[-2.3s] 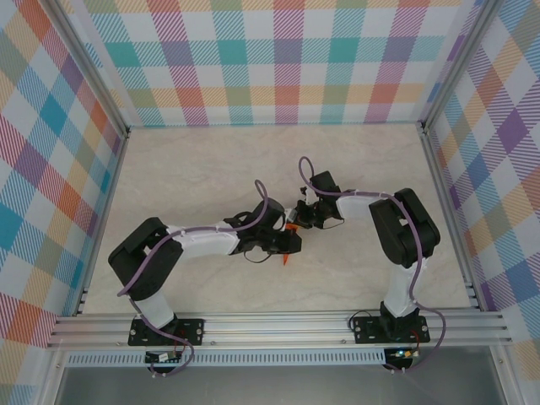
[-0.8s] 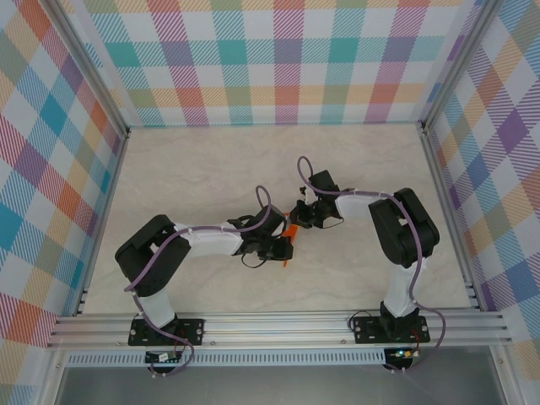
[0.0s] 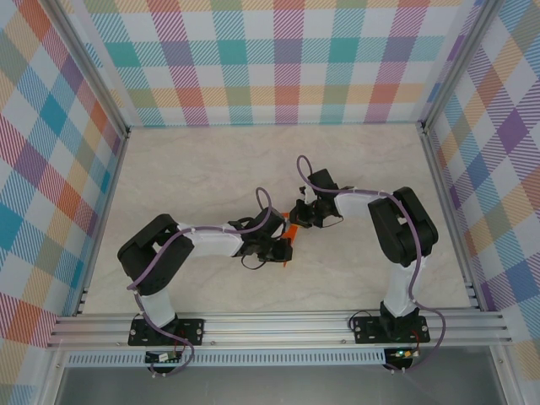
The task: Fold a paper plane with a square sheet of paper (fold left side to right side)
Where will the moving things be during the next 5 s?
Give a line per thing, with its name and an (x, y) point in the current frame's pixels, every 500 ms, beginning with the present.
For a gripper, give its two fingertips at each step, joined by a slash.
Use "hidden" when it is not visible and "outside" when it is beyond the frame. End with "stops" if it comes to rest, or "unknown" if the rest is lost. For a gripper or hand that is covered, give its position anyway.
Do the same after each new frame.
robot's left gripper: (290, 257)/(290, 257) (287, 258)/(287, 258) (285, 260)/(285, 260) (283, 264)/(283, 264) (282, 268)/(282, 268) (274, 275)/(274, 275) (283, 252)/(283, 252) stops
robot's right gripper: (290, 223)/(291, 223) (290, 223)/(290, 223) (290, 223)/(290, 223) (289, 224)/(289, 224) (288, 224)/(289, 224) (288, 224)/(289, 224) (288, 224)/(289, 224) (294, 213)/(294, 213) (288, 232)/(288, 232) (290, 225)/(290, 225) (298, 212)/(298, 212)

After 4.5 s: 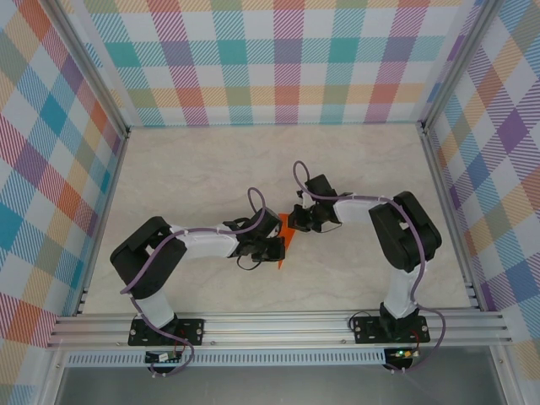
orange paper plane: (286, 232) (287, 231) (287, 230) (287, 230) (287, 230) (274, 220) (299, 238) (305, 239) (305, 240) (300, 227) (300, 199)
robot's left gripper: (282, 256)/(282, 256) (282, 255)/(282, 255) (283, 254)/(283, 254) (267, 229)/(276, 227) (198, 233)/(211, 225) (188, 234)/(202, 224) (190, 235)/(205, 226) (201, 234)/(222, 225) (203, 233)/(226, 224) (203, 233)/(226, 224) (213, 225)/(243, 220)
robot's right gripper: (290, 225)/(290, 225) (298, 212)/(298, 212) (309, 199)/(309, 199) (308, 200)/(321, 205) (281, 229)/(302, 231) (284, 223)/(284, 223) (306, 240)/(313, 242) (298, 239)/(314, 241) (293, 251)/(307, 252) (300, 252)/(300, 252) (301, 200)/(301, 200)

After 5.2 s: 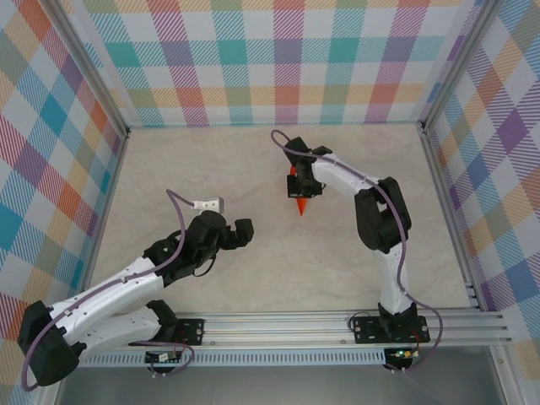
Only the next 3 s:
robot's left gripper: (217, 225)/(246, 223) (220, 225)/(250, 223) (221, 227)/(250, 225) (216, 224)/(245, 220) (162, 207)/(192, 195) (167, 209)/(198, 206) (173, 205)/(201, 203)
robot's right gripper: (300, 196)/(300, 196) (300, 198)/(302, 198) (297, 200)/(304, 200) (300, 198)/(318, 196) (361, 205)/(392, 210) (357, 205)/(386, 207) (354, 197)/(381, 196)

